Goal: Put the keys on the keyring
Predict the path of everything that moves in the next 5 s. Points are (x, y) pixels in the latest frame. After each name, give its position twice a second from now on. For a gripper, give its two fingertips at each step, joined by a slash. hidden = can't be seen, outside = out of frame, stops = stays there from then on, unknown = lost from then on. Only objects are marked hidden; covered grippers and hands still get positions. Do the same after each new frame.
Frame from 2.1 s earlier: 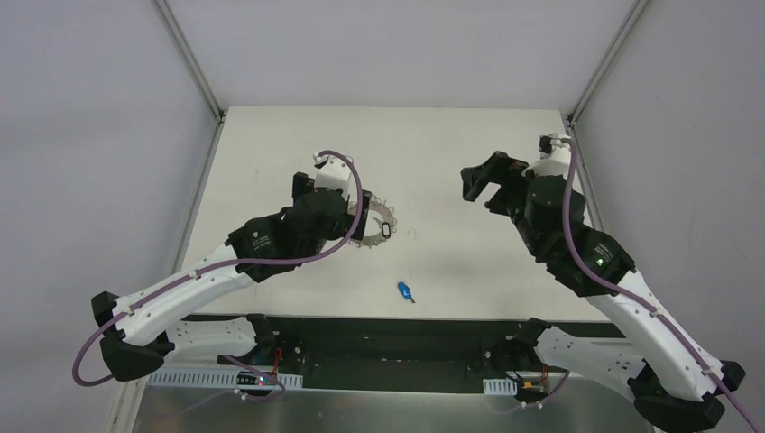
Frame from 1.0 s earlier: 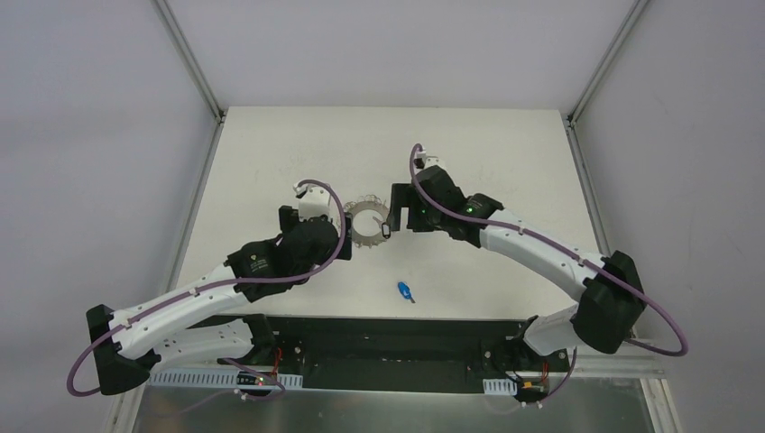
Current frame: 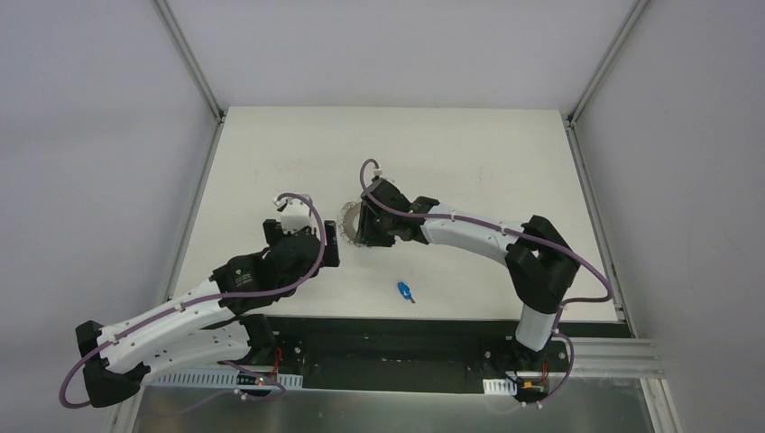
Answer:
large metal ring with small keyrings: (363, 224) (363, 224) (364, 224) (365, 224) (367, 220) (370, 219) (373, 234) (377, 255) (377, 263) (373, 267) (371, 275)
robot's left gripper: (296, 237)/(335, 239) (296, 237)/(335, 240) (296, 238)/(335, 240) (298, 238)/(337, 242) (299, 239)/(337, 243) (303, 239)/(341, 244) (328, 238)/(354, 248) (342, 240)/(362, 254) (357, 247)/(372, 266) (364, 249)/(377, 270) (360, 245)/(369, 269)
robot's right gripper: (356, 241)/(367, 242) (357, 246)/(362, 247) (361, 244)/(365, 245) (364, 242)/(368, 244) (366, 241)/(367, 242) (373, 237)/(373, 237) (374, 231)/(374, 231) (382, 237)/(382, 237) (390, 252)/(390, 252) (385, 246)/(385, 246) (383, 257)/(383, 257)

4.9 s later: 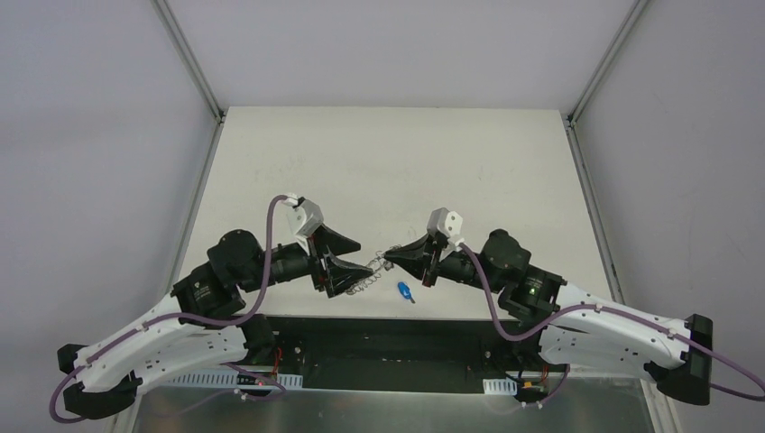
large metal ring with small keyrings: (372, 273) (371, 282) (372, 285) (375, 287) (376, 289) (376, 304) (377, 301) stops
key with black tag: (388, 262) (386, 270) hidden hidden hidden (399, 295) (407, 295) (415, 295) hidden hidden (397, 286)
robot's left gripper: (362, 246)/(372, 268) (370, 256)/(373, 274) (376, 268)/(377, 278) (377, 273)/(377, 277) stops
robot's right gripper: (385, 254)/(385, 254) (383, 264)/(383, 264) (382, 268)/(382, 268) (382, 272)/(382, 272) (381, 273)/(381, 273) (381, 276)/(381, 276) (384, 277)/(384, 277) (386, 277)/(386, 277) (385, 278)/(385, 278) (385, 278)/(385, 278) (402, 282)/(403, 265)

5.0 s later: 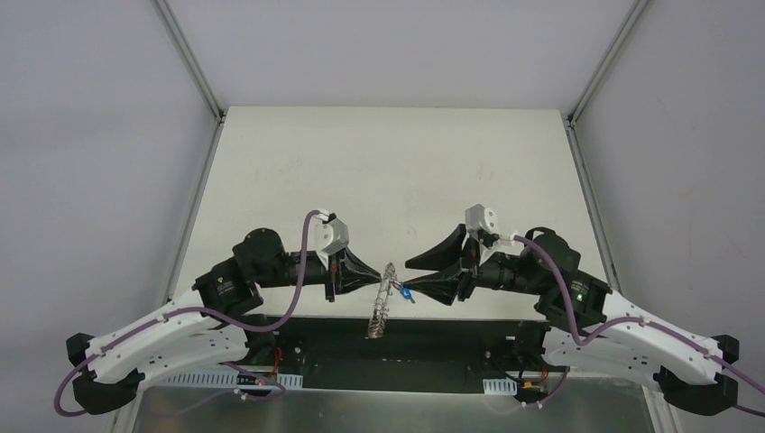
large metal ring with small keyrings: (382, 300) (378, 297) (375, 298) (376, 306) (374, 301) (374, 300) (371, 300) (372, 304) (373, 300) (374, 303) (365, 305)
key with black tag: (397, 286) hidden hidden (384, 290) (375, 282) hidden hidden (374, 285) hidden hidden hidden
robot's right gripper: (403, 281)/(404, 264) (400, 277)/(405, 261) (393, 278)/(396, 262) (382, 282)/(384, 268) (380, 274)/(380, 274) (379, 285)/(379, 285) (384, 307)/(383, 296) (379, 296)/(379, 277) (375, 295)/(374, 281) (372, 294)/(372, 287) (371, 291)/(371, 291)

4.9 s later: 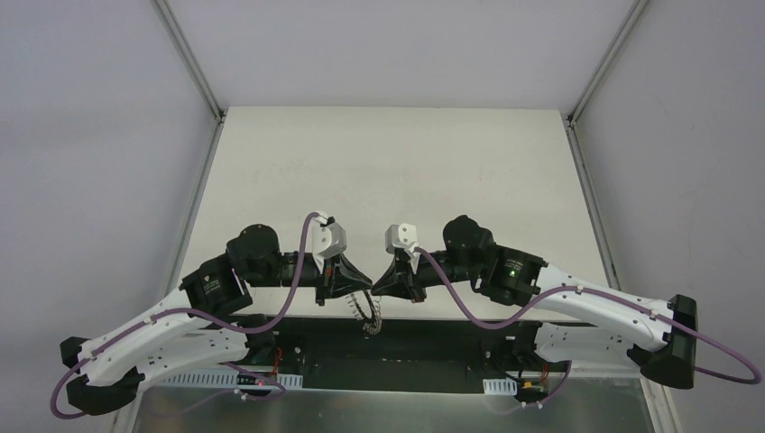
robot's right gripper: (371, 291)/(371, 291) (373, 288)/(373, 288) (373, 287)/(373, 287) (373, 291)/(373, 291) (371, 291)/(371, 291) (370, 291)/(370, 291) (371, 291)/(371, 291) (371, 288)/(371, 287) (380, 287)/(380, 274) (391, 253)/(407, 241) (403, 279)/(417, 274)

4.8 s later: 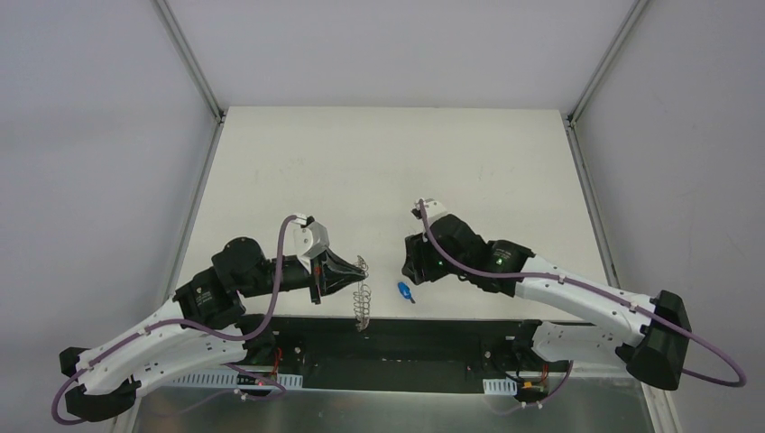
robot's right gripper: (404, 270)/(419, 263) (399, 287)/(413, 284) (398, 291)/(403, 289) (401, 281)/(406, 280) (409, 280)/(420, 277) (398, 273)/(412, 266) (393, 278)/(406, 267) (393, 273)/(404, 263) (398, 281)/(408, 273) stops

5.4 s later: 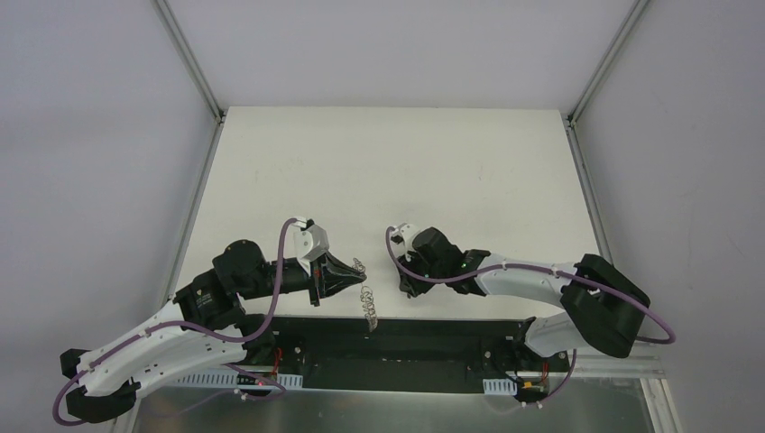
key with blue tag: (412, 285) (410, 286) (408, 280) (405, 272) (403, 268) (400, 268) (393, 281) (382, 285) (376, 286) stops
robot's right gripper: (401, 287)/(407, 281) (402, 283)/(409, 277) (407, 281)/(409, 279) (407, 277)/(407, 277) (409, 246)/(409, 246) (401, 258)/(401, 258) (392, 271)/(392, 271) (382, 276)/(382, 276) (373, 279)/(373, 279) stops

